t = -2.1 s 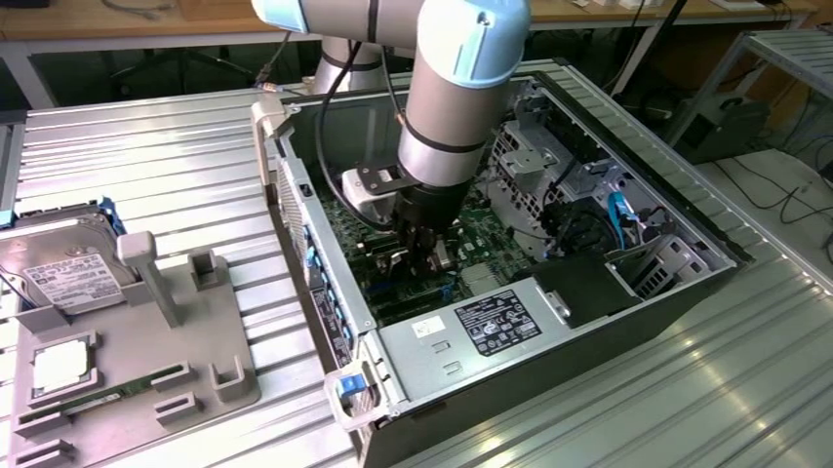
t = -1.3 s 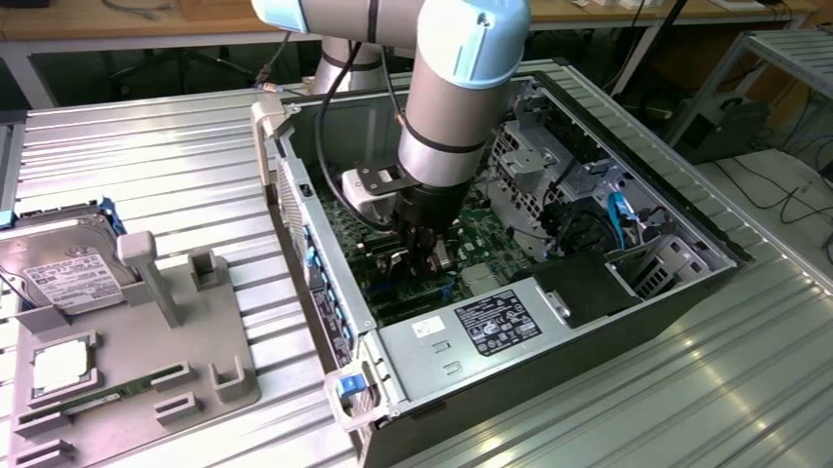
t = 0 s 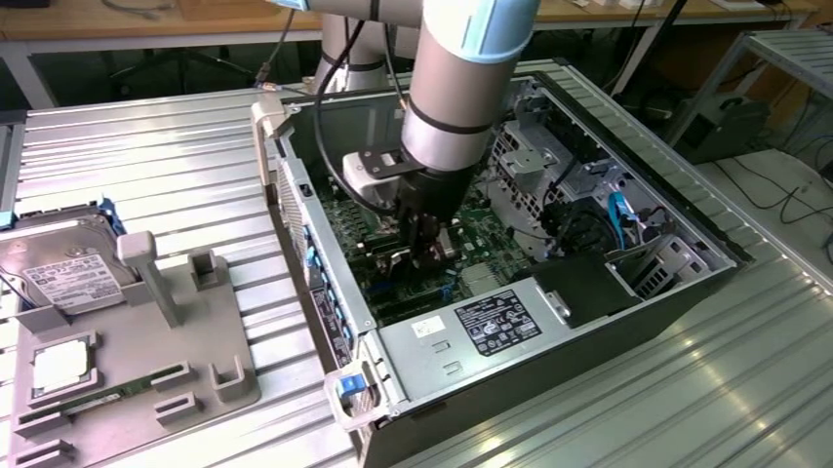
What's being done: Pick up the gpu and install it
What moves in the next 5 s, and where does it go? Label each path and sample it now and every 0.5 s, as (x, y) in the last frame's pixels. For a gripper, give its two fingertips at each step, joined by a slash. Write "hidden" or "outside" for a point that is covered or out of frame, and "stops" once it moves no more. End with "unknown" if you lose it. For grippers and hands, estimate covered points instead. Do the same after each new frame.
gripper: (407, 249)/(416, 266) (410, 235)/(420, 252) (411, 234)/(420, 251) (415, 242)/(415, 243) (415, 242)/(415, 243) (415, 242)/(415, 243) (415, 242)/(415, 243) (407, 245)/(407, 245) (382, 249)/(382, 250) (368, 250)/(368, 251) (354, 251)/(355, 251)

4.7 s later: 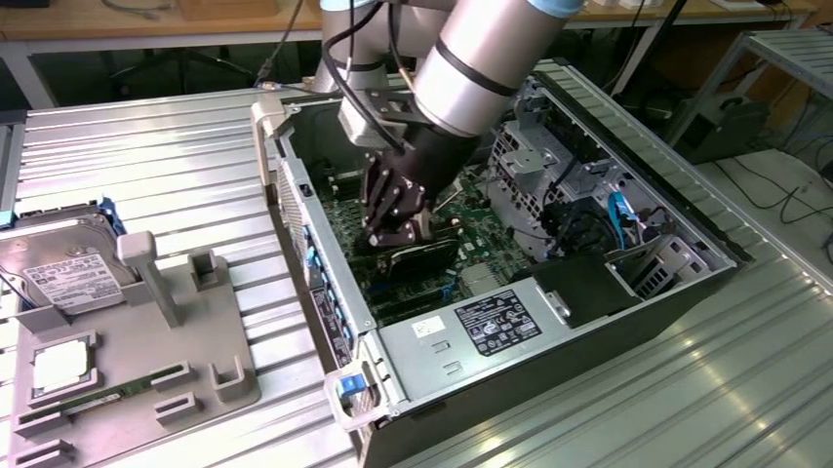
gripper: (362, 251)/(362, 251) (350, 250)/(350, 251) (345, 247)/(346, 248) (347, 245)/(348, 245) (345, 247)/(345, 247) (344, 248)/(344, 248) (343, 250)/(343, 250) (342, 250)/(342, 251) (342, 250)/(343, 250) (353, 246)/(353, 246) (356, 245)/(356, 246)

